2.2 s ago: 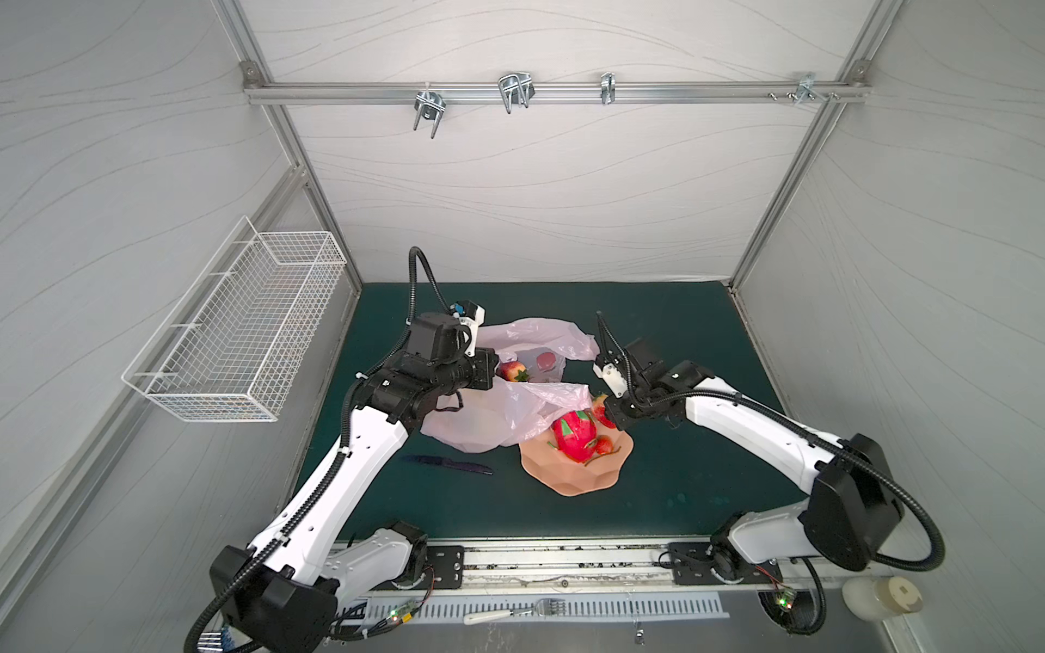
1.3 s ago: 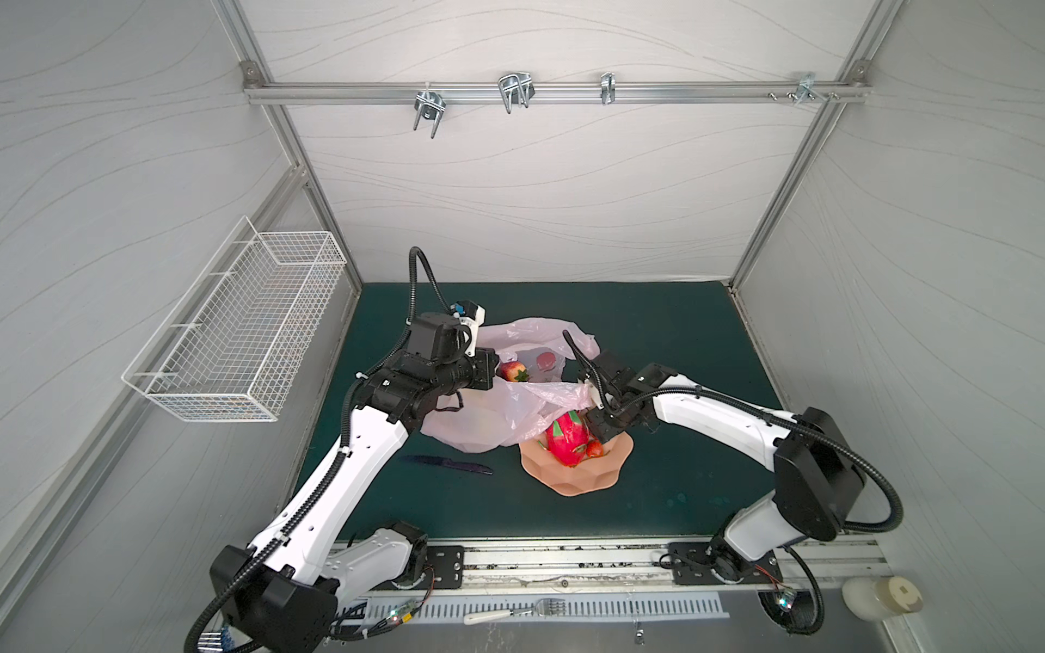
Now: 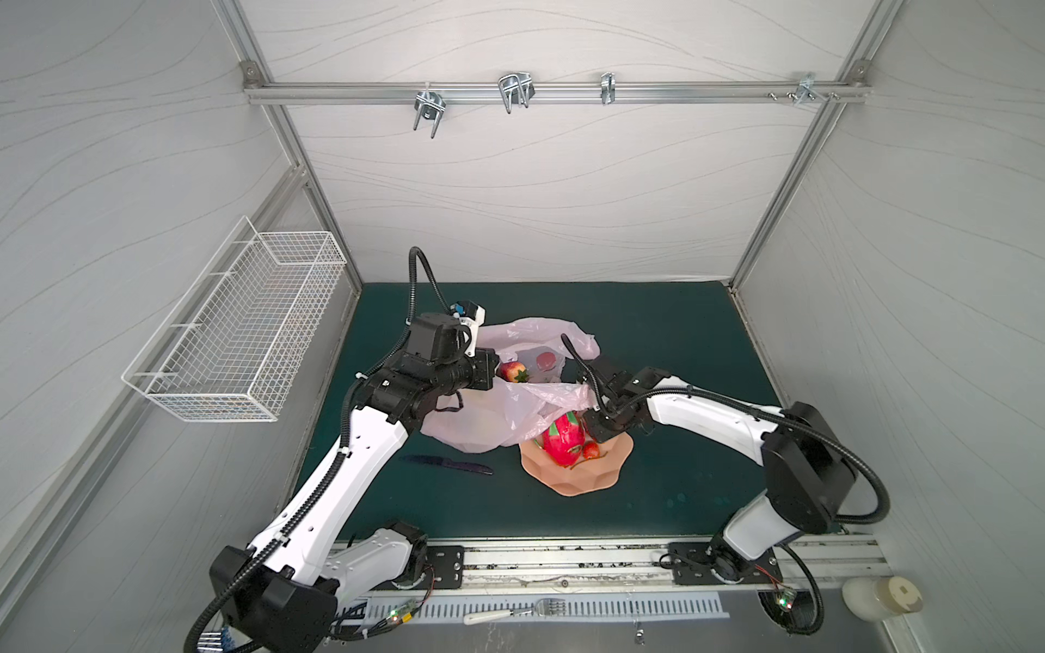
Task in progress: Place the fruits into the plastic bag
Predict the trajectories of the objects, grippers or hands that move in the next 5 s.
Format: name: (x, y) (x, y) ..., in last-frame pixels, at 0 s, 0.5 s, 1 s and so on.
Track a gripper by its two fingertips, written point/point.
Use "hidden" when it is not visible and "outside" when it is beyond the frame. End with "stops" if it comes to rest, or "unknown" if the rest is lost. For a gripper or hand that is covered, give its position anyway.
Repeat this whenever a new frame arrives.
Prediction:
red-yellow strawberry: hidden (611, 406) (581, 394) (558, 396) (545, 389) hidden hidden hidden hidden (514, 380) (511, 374)
robot's right gripper: (591, 433)/(604, 426) (610, 416)/(623, 411) (584, 393)/(595, 386) (556, 417)/(566, 408) (537, 408)/(546, 401) (544, 386)/(553, 383) (533, 406)/(543, 408) (527, 421)/(537, 421) (512, 435)/(522, 433) (511, 407)/(521, 409) (496, 399)/(505, 404)

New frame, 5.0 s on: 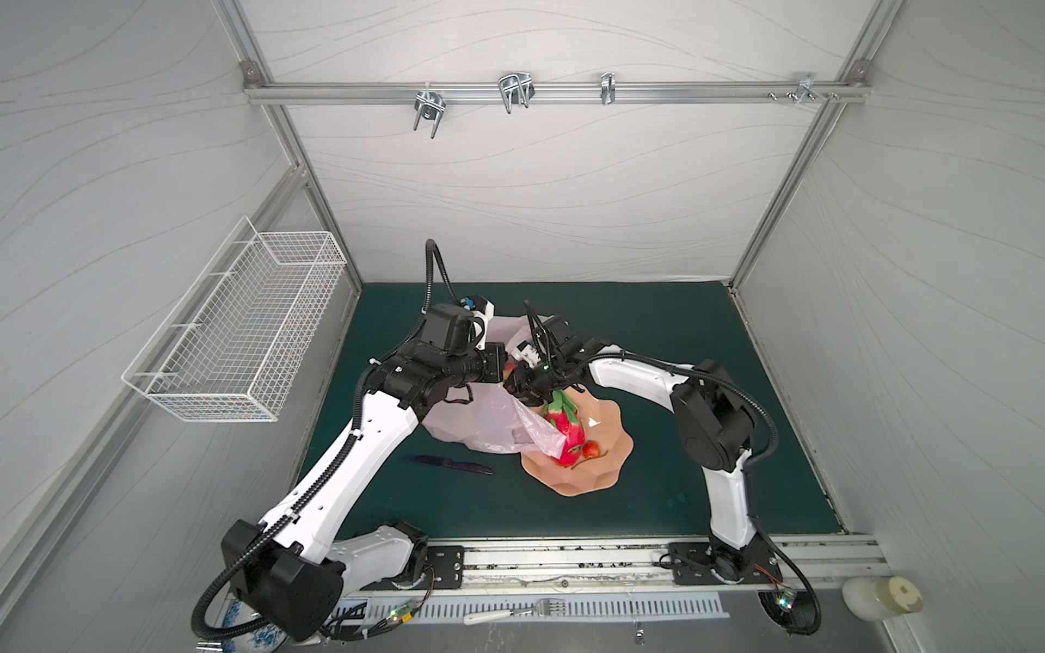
robot's right gripper: (496, 399)/(505, 404) (481, 401)/(501, 414) (494, 393)/(519, 409) (532, 412)/(562, 421) (586, 446)/(614, 436) (594, 454)/(616, 443) (592, 456)/(610, 446) (588, 456)/(605, 446) (586, 454)/(599, 445) (589, 449)/(600, 442) (599, 438)/(611, 430)

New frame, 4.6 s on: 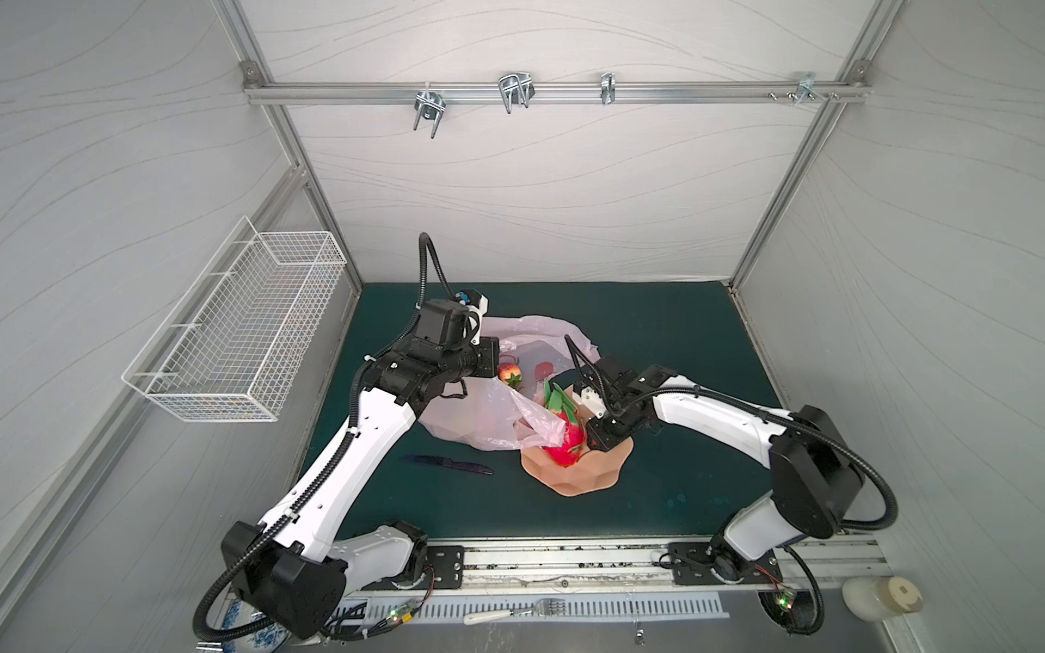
peach-coloured scalloped plate: (576, 449) (576, 449) (576, 449) (576, 449) (572, 443) (561, 432) stops
robot's right gripper: (591, 446)/(602, 438) (599, 435)/(611, 426) (581, 415)/(591, 406) (562, 413)/(572, 404) (547, 405)/(557, 397) (534, 398)/(545, 394) (544, 397)/(555, 395) (526, 386)/(537, 389) (494, 392)/(508, 400) (492, 384)/(520, 399) (528, 393)/(559, 404)

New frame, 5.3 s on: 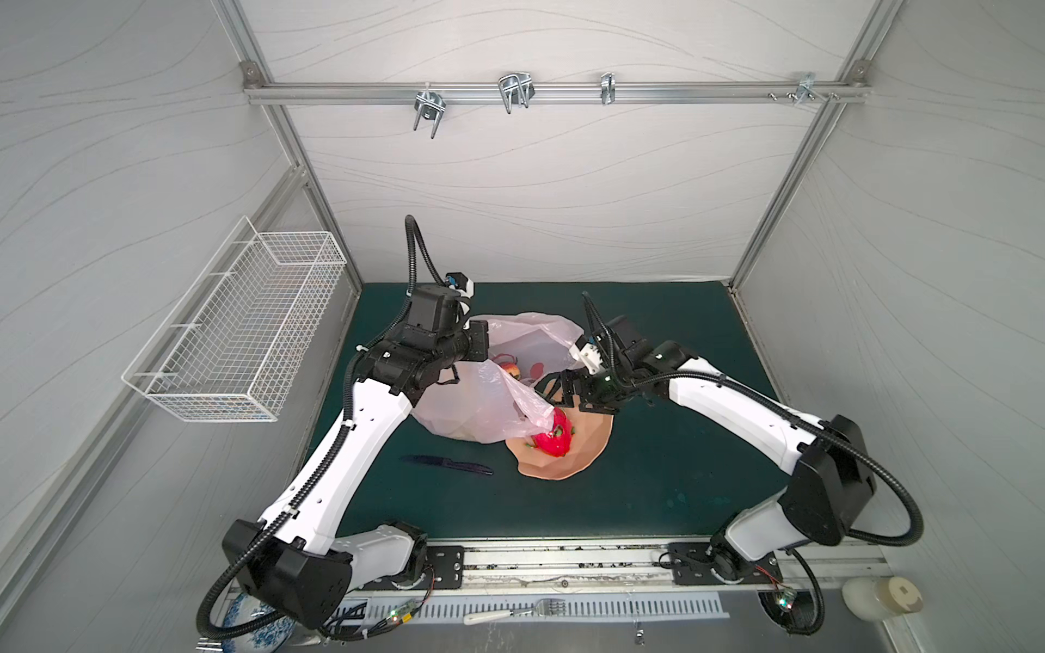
dragon fruit: (549, 429) (549, 429) (549, 429) (549, 429) (550, 429) (560, 421) (583, 398) (581, 397) (570, 400) (557, 389) (545, 374)
robot's left gripper: (479, 330)/(481, 330) (464, 323)/(466, 323) (460, 324)/(461, 324) (460, 323)/(461, 323) (460, 323)/(462, 323) (460, 325)/(461, 325) (468, 326)/(470, 326) (478, 330)/(479, 330) (487, 330)/(488, 330) (497, 328)/(498, 328) (502, 327)/(503, 327)
robot's right gripper: (547, 402)/(579, 408) (542, 428)/(574, 417) (541, 445)/(572, 420) (537, 443)/(567, 418) (536, 440)/(566, 419) (546, 435)/(578, 415) (569, 407)/(603, 396) (570, 411)/(599, 398) (561, 419)/(589, 399) (548, 410)/(572, 383) (539, 395)/(561, 367)

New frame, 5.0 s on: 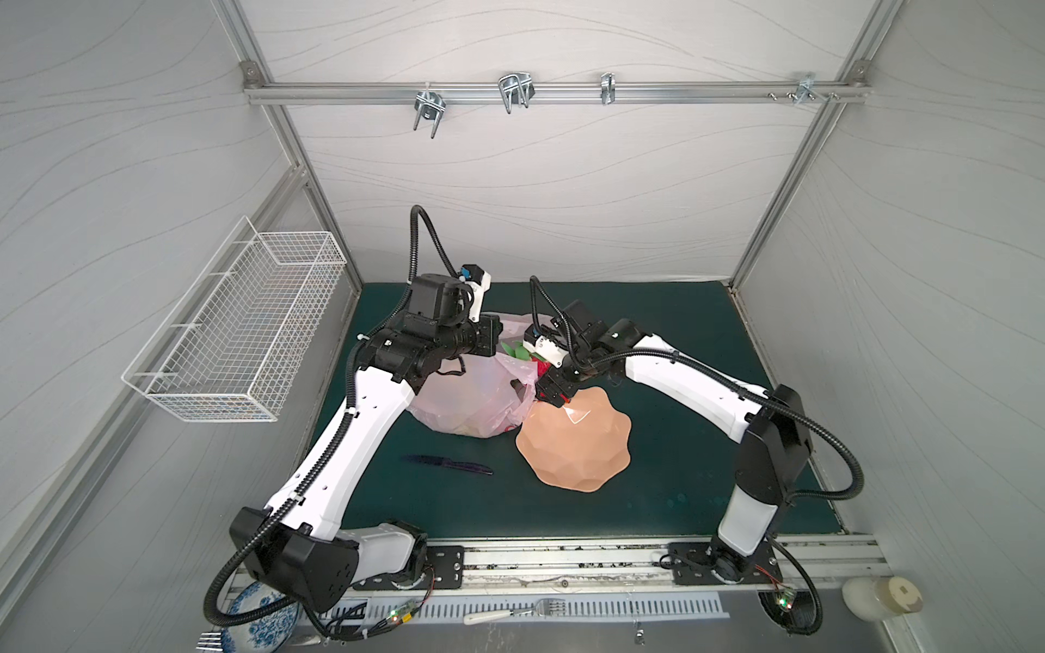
dragon fruit: (545, 374) (549, 363) (553, 351) (555, 341) (547, 359) (538, 383) (531, 376) (537, 357) (530, 366) (520, 376) (514, 367)
robot's right gripper: (539, 395)/(561, 367) (550, 378)/(574, 355) (545, 368)/(571, 349) (538, 353)/(565, 340) (529, 371)/(556, 374) (519, 387)/(547, 393) (511, 378)/(539, 386) (517, 358)/(544, 370) (504, 364)/(532, 378) (493, 373)/(520, 388) (490, 365)/(518, 381)

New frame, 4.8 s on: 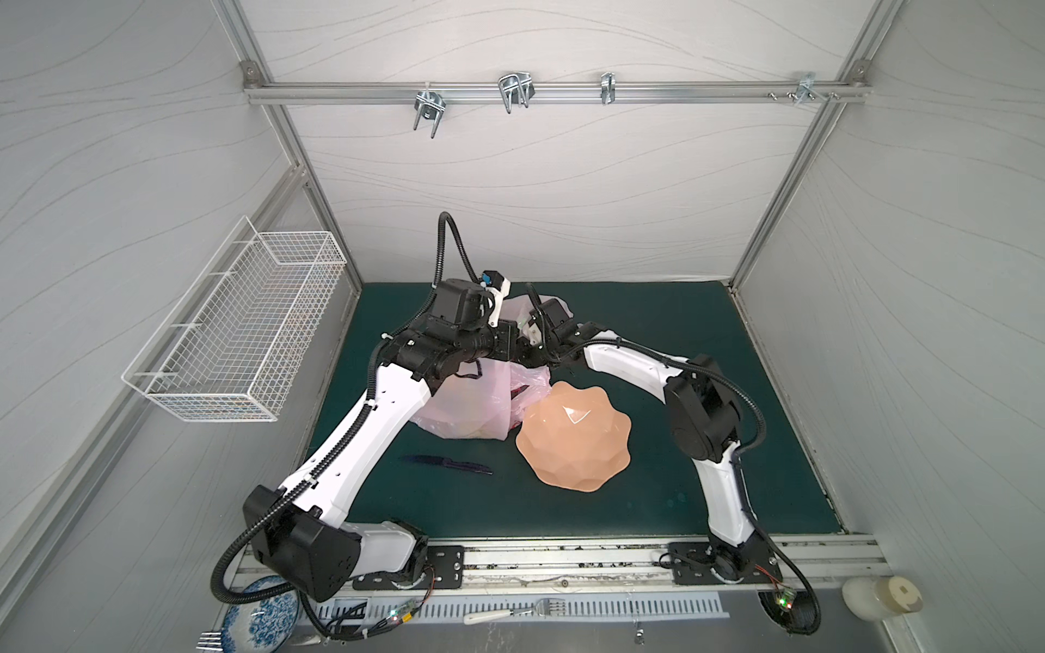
robot's left gripper: (519, 333)/(520, 333) (519, 332)/(520, 333) (518, 336)/(519, 336) (517, 336)/(519, 336) (509, 333)/(510, 333) (506, 334)/(507, 334) (507, 335)/(508, 336) (506, 338)/(507, 338) (481, 318)/(512, 323) (496, 341)/(531, 341) (515, 432)/(548, 413)
robot's right gripper: (491, 363)/(518, 380) (489, 366)/(516, 383) (488, 371)/(517, 388) (486, 370)/(515, 387) (501, 355)/(526, 375) (545, 357)/(574, 370) (574, 356)/(607, 343) (564, 341)/(588, 322) (569, 326)/(570, 325) stops

